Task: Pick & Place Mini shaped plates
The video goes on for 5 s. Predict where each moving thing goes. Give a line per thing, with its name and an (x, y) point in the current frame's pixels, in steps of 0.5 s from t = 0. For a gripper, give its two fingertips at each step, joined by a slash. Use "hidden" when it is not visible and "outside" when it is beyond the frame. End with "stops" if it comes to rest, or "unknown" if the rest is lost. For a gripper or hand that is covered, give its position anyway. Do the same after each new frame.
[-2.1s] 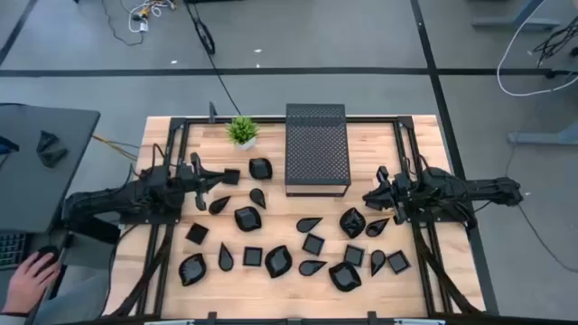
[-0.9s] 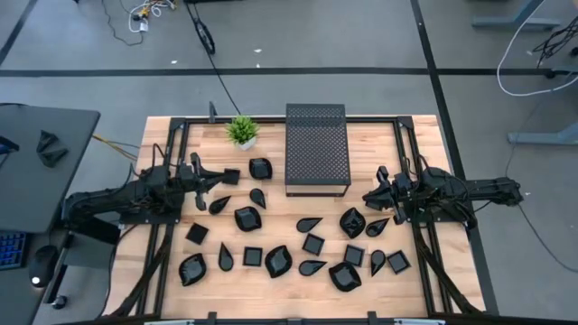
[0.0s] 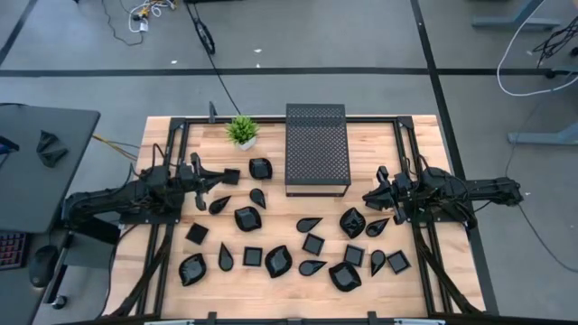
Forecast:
robot's left gripper: (226, 175)/(226, 177) (222, 190)/(221, 192) (230, 189)/(230, 192) (238, 202)/(238, 204) (239, 200)/(241, 211) (243, 205)/(244, 215) (242, 217)/(239, 229) (242, 229)/(237, 239) (244, 231)/(240, 237) (244, 232)/(242, 236) (250, 236)/(250, 237)

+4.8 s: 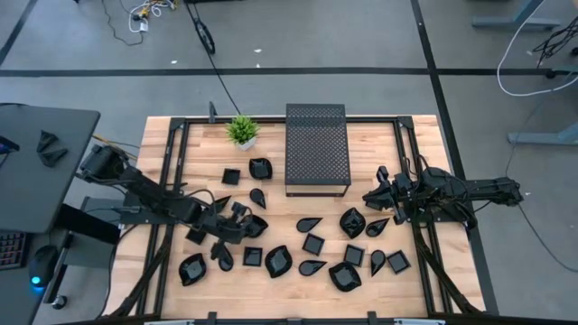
black leaf-shaped plate: (253, 226) (261, 218) (290, 153) (299, 130) (303, 113) stops
robot's left gripper: (246, 235)/(246, 236) (254, 227)/(254, 227) (292, 162)/(292, 162) (305, 128)/(305, 128) (300, 118)/(300, 119) (303, 121)/(303, 122) (303, 123)/(303, 124) (303, 124)/(304, 126) (304, 123)/(308, 131) (290, 135)/(293, 146) (274, 176)/(275, 187)

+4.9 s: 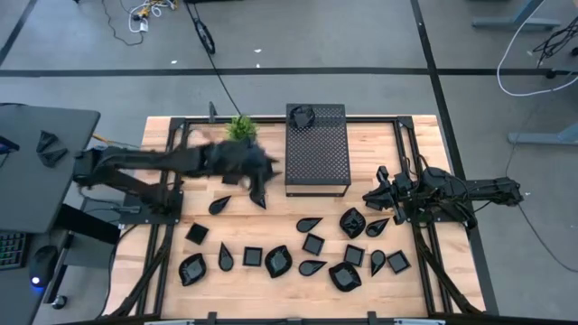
robot's left gripper: (278, 166)/(280, 177) (257, 202)/(259, 213) (252, 211)/(253, 222) (254, 200)/(257, 211) stops
robot's right gripper: (363, 199)/(362, 198) (363, 199)/(362, 198) (375, 188)/(375, 186) (365, 198)/(364, 197) (330, 229)/(329, 227) (323, 235)/(318, 229) (315, 227)/(312, 223) (316, 226)/(313, 221) (326, 228)/(325, 220) (322, 222)/(321, 214) (322, 227)/(320, 219)

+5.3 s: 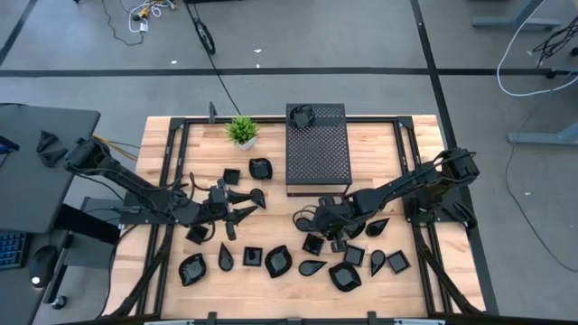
black teardrop-shaped plate: (308, 224) (308, 224) (307, 225) (307, 225) (306, 224) (303, 223) (298, 222) (293, 220) (290, 219) (319, 183) (335, 148)
robot's right gripper: (321, 237)/(318, 229) (320, 243)/(315, 235) (322, 236)/(315, 228) (319, 233)/(315, 228) (319, 230)/(318, 229) (316, 226)/(316, 226) (311, 227)/(311, 226) (305, 229)/(305, 228) (304, 227)/(304, 227) (336, 188)/(336, 187) (344, 153)/(344, 152)

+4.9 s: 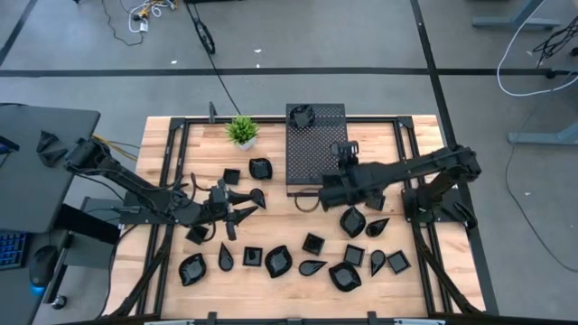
black teardrop-shaped plate: (336, 151) (332, 127) stops
robot's right gripper: (344, 158)/(343, 157) (338, 135)/(338, 134) (336, 133)/(336, 132) (337, 138)/(336, 132) (339, 139)/(338, 129) (336, 140)/(335, 130) (332, 134)/(332, 124) (335, 142)/(334, 132) (335, 132)/(334, 122) (329, 140)/(329, 130) (325, 223)/(322, 211)

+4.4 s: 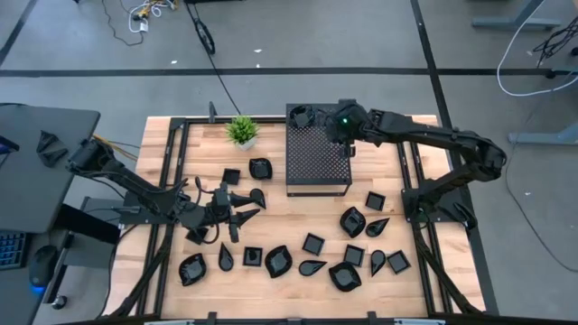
robot's right gripper: (332, 133)/(332, 123) (323, 198)/(321, 186) (328, 273)/(324, 260) (316, 250)/(317, 238) (313, 239)/(315, 230) (318, 243)/(318, 233) (323, 256)/(316, 249) (321, 251)/(316, 246) (322, 251)/(317, 247) (319, 248)/(318, 246) (313, 243)/(313, 243)

